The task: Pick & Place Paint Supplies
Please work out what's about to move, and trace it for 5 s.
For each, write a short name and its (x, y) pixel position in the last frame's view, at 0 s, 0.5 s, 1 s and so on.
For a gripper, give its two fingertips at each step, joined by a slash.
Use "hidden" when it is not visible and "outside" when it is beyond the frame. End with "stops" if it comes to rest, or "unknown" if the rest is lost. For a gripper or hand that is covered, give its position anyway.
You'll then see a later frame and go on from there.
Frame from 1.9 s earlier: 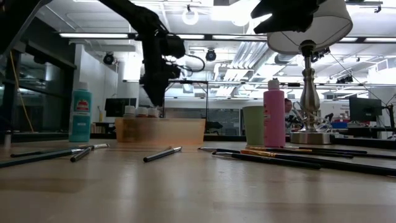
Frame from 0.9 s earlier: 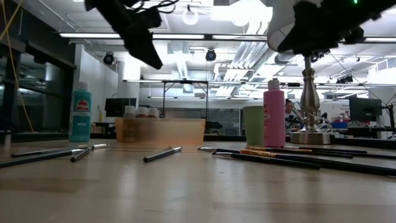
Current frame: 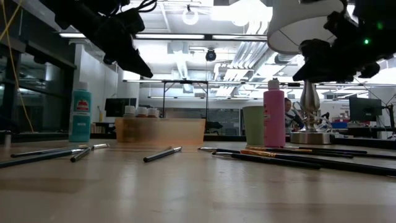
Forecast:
bright pink paint bottle: (274, 114) (274, 114) (274, 114) (274, 114) (274, 114) (271, 111) (246, 96) (207, 74) (176, 92) (172, 104) (175, 105)
robot's left gripper: (152, 74)/(150, 70) (151, 75)/(148, 69) (151, 75)/(147, 69) (151, 74)/(148, 68) (149, 76)/(145, 70) (149, 77)/(145, 70) (147, 79)/(143, 73) (140, 71)/(137, 65) (126, 69)/(123, 61) (122, 70)/(120, 62) (122, 70)/(119, 62)
robot's right gripper: (294, 78)/(310, 79) (284, 77)/(294, 78) (275, 83)/(286, 85) (266, 86)/(276, 88) (263, 87)/(269, 88) (262, 84)/(266, 86) (245, 57)/(248, 60) (199, 45)/(202, 47) (169, 65)/(173, 66) (167, 71)/(171, 72) (171, 75)/(174, 77)

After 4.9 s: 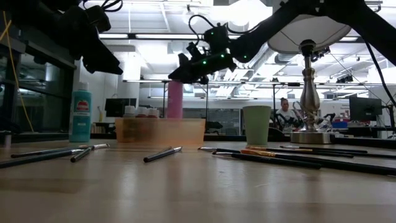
bright pink paint bottle: (175, 103) (174, 110) (174, 115) (176, 116) stops
robot's left gripper: (122, 70)/(119, 62) (122, 70)/(119, 62) (122, 70)/(120, 61) (122, 71)/(120, 62) (122, 66)/(121, 59) (113, 69)/(115, 65) (114, 70)/(118, 66) (124, 65)/(129, 62) (104, 79)/(114, 79) (89, 83)/(100, 85) (78, 84)/(88, 87)
robot's right gripper: (171, 74)/(174, 76) (173, 76)/(175, 78) (169, 86)/(171, 87) (168, 85)/(171, 87) (177, 63)/(180, 65) (203, 48)/(205, 52) (227, 46)/(228, 53) (235, 38)/(236, 43) (243, 38)/(244, 43) stops

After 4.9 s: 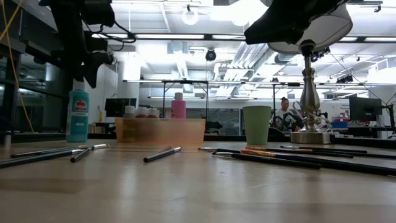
teal paint bottle: (78, 113) (78, 113) (78, 113) (85, 109) (115, 94) (145, 80) (162, 91) (169, 106) (165, 112) (163, 113) (163, 115)
robot's left gripper: (82, 83)/(92, 86) (77, 84)/(87, 87) (79, 85)/(83, 87) (83, 83)/(87, 84) (104, 62)/(108, 62) (142, 57)/(145, 56) (161, 62)/(164, 61) (167, 82)/(170, 83) (162, 86)/(165, 87) (162, 87)/(166, 88) (160, 93)/(164, 93)
robot's right gripper: (245, 36)/(247, 41) (245, 36)/(247, 41) (245, 36)/(247, 41) (261, 47)/(260, 53) (288, 13)/(281, 24) stops

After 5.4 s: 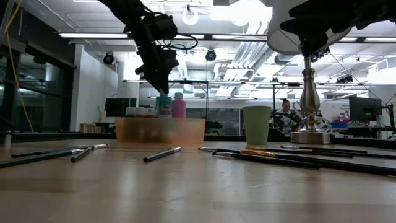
robot's left gripper: (160, 93)/(165, 93) (161, 92)/(166, 93) (165, 70)/(173, 70) (132, 50)/(133, 45) (58, 34)/(37, 16) outside outside outside outside outside outside

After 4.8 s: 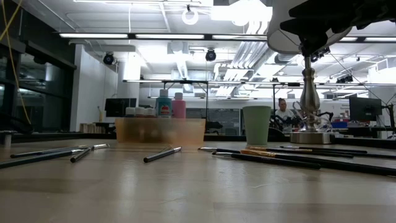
light pink paint bottle: hidden hidden (85, 52) (161, 62) (176, 95) (179, 111) (176, 115) stops
robot's left gripper: outside outside (98, 1)/outside (168, 30)/(169, 27) (179, 69)/(182, 69) (175, 87)/(178, 87) (172, 89)/(177, 89) (173, 89)/(177, 89) (172, 89)/(179, 89) (166, 62)/(172, 61) (116, 69)/(122, 65)

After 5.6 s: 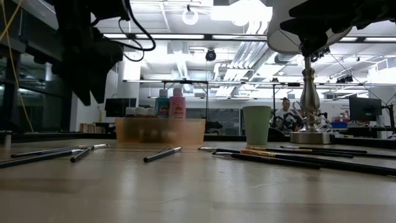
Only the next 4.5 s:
black-handled paintbrush: (52, 151) (52, 151) (52, 151) (52, 151) (52, 151) (52, 151) (48, 150) (44, 148) (51, 141) (115, 114)
robot's left gripper: (89, 102)/(101, 99) (75, 112)/(92, 112) (83, 130)/(102, 129) (77, 139)/(97, 140) (72, 145)/(87, 146) (74, 146)/(82, 146) (76, 146)/(80, 146) (78, 147)/(79, 147) (102, 130)/(102, 130) (155, 91)/(155, 91)

